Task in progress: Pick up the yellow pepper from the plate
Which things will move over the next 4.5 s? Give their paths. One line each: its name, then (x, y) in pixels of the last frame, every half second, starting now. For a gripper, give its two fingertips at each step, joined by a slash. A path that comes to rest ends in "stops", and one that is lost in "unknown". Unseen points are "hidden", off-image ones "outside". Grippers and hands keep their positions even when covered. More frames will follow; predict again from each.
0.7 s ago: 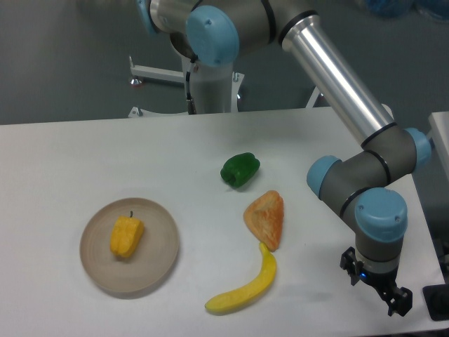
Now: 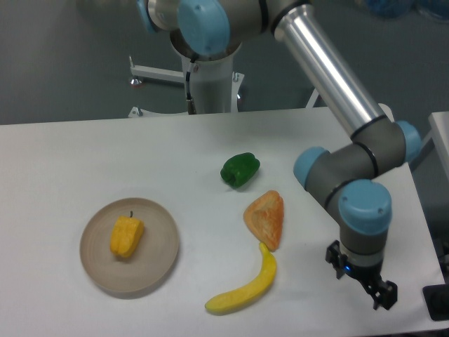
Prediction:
yellow pepper: (126, 237) (126, 237) (126, 237) (126, 237) (126, 237) (126, 237) (125, 237) (123, 239) (176, 238) (251, 224)
gripper: (376, 310)/(342, 281) (331, 270)/(294, 247) (234, 249)/(195, 236) (170, 222)/(132, 210) (152, 221)/(116, 209) (145, 229)/(111, 215) (138, 229)/(114, 220) (133, 230)/(118, 223) (176, 232)/(159, 225) (271, 218)/(254, 209)

